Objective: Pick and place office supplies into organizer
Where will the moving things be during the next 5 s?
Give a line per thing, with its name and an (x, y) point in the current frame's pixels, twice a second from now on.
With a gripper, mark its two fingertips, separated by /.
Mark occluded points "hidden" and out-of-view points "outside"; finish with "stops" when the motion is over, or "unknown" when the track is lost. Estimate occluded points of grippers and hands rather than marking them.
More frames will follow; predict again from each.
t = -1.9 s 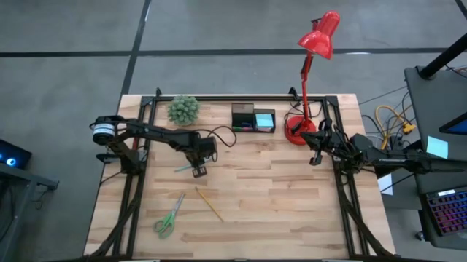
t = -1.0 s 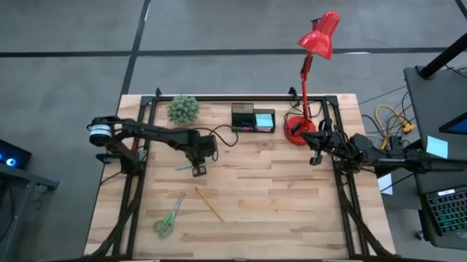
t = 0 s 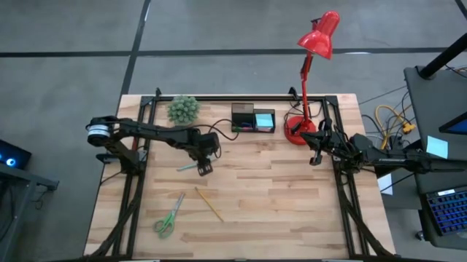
teal pen: (194, 166) (194, 166) (194, 166) (194, 165) (194, 163) (193, 162) (193, 160) (193, 159) (194, 157) (202, 155) (213, 152)
robot's left gripper: (208, 158)/(210, 164) (214, 157)/(217, 164) (215, 156)/(216, 162) (215, 156)/(216, 158) (215, 157)/(215, 157) (214, 157)/(214, 157) (213, 156)/(213, 156) (214, 155)/(214, 156) (216, 154)/(216, 154) (224, 150)/(224, 150) (235, 147)/(235, 148)

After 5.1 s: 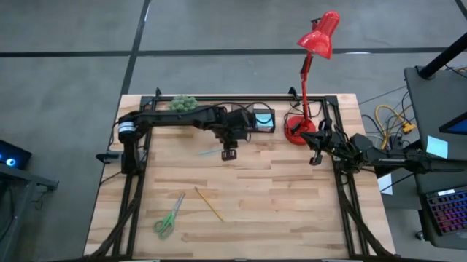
teal pen: (215, 151) (229, 146) (243, 136) (256, 123) (262, 110) (261, 103) (258, 101) (255, 99) (253, 101) stops
robot's left gripper: (237, 146)/(237, 146) (250, 139)/(250, 139) (260, 132)/(260, 132) (267, 116)/(267, 116) (268, 99)/(268, 99) (266, 86)/(266, 87) (262, 82)/(263, 83) (260, 84)/(260, 85) (256, 84)/(256, 84) (253, 86)/(253, 87) (252, 87)/(252, 87)

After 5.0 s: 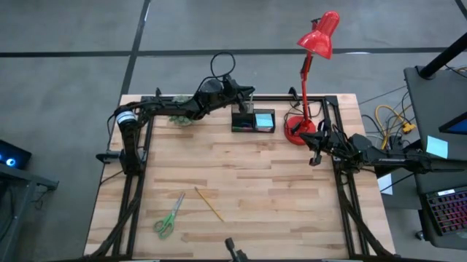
robot's left gripper: (252, 86)/(252, 87) (250, 88)/(250, 89) (250, 89)/(250, 90) (250, 92)/(250, 92) (249, 91)/(251, 93) (249, 91)/(251, 93) (254, 99)/(255, 101) (259, 111)/(260, 114) (254, 119)/(253, 123) (239, 140)/(238, 143) (232, 153)/(231, 156)
robot's right gripper: (299, 134)/(299, 134) (299, 134)/(299, 134) (299, 134)/(299, 134) (299, 134)/(299, 134) (299, 134)/(299, 134) (299, 134)/(299, 134) (299, 134)/(299, 134) (298, 134)/(298, 134) (295, 142)/(295, 142) stops

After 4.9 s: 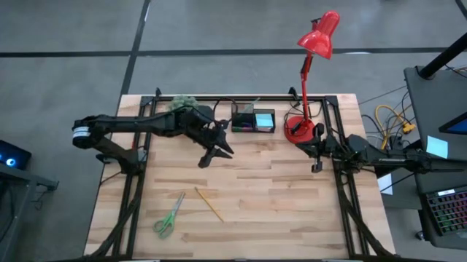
robot's left gripper: (233, 152)/(231, 155) (228, 167)/(223, 176) (219, 180)/(213, 189) (202, 185)/(199, 195) (203, 187)/(199, 196) (210, 195)/(204, 202) (209, 195)/(203, 201) (210, 196)/(204, 202) (210, 200)/(208, 201) stops

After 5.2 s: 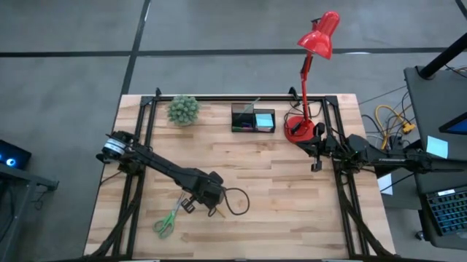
yellow pencil: (210, 202) (212, 201) (218, 198) (233, 189) (254, 169) (274, 150) (281, 144) stops
robot's left gripper: (209, 199)/(209, 199) (209, 199)/(209, 199) (216, 196)/(216, 196) (227, 186)/(227, 187) (240, 165)/(240, 165) (240, 165)/(240, 165) (245, 167)/(245, 167) (246, 166)/(246, 166) (254, 162)/(254, 164) (264, 145)/(262, 152) (244, 149)/(244, 149)

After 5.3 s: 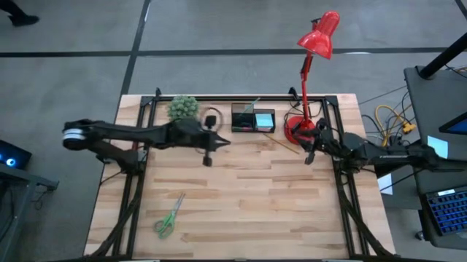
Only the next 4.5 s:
robot's left gripper: (231, 141)/(231, 141) (215, 131)/(215, 131) stops
robot's right gripper: (293, 136)/(294, 132) (284, 137)/(287, 131) (282, 141)/(286, 135) (277, 143)/(281, 138) (274, 144)/(277, 137) (280, 145)/(283, 139) (278, 146)/(281, 140) (278, 146)/(280, 141) (279, 145)/(280, 142) (279, 145)/(279, 145)

